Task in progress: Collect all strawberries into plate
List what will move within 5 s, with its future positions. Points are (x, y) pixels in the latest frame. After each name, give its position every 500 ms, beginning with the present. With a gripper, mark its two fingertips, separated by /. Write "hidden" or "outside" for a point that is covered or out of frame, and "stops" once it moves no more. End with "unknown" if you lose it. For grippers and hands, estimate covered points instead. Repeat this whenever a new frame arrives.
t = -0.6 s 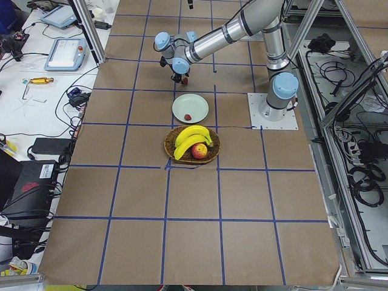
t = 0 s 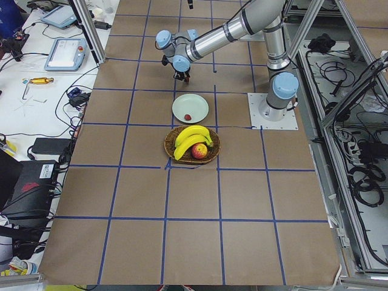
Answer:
red strawberry: (185, 79) (186, 86) (186, 94) (189, 104) (192, 113) (193, 114) (195, 116) stops
robot's left gripper: (186, 82)/(189, 77) (184, 81)/(186, 78) (184, 89)/(188, 86) (191, 107)/(194, 103) (185, 104)/(194, 94) (179, 86)/(187, 74) (179, 75)/(186, 64) (183, 72)/(191, 62) (187, 73)/(195, 64) (187, 74)/(195, 65) (189, 72)/(193, 68)

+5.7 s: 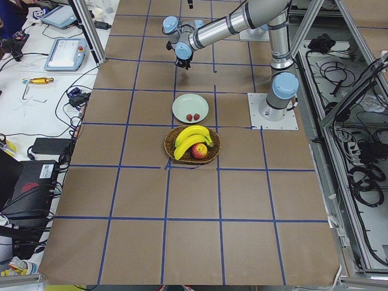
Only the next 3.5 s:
red strawberry: (187, 66) (184, 80) (181, 94) (181, 100) (180, 104) stops
robot's left gripper: (188, 69)/(189, 68) (183, 77)/(185, 75) (184, 97)/(185, 96) (188, 106)/(192, 102) (178, 102)/(187, 91) (175, 83)/(180, 72) (183, 62)/(184, 51) (191, 54)/(190, 43)

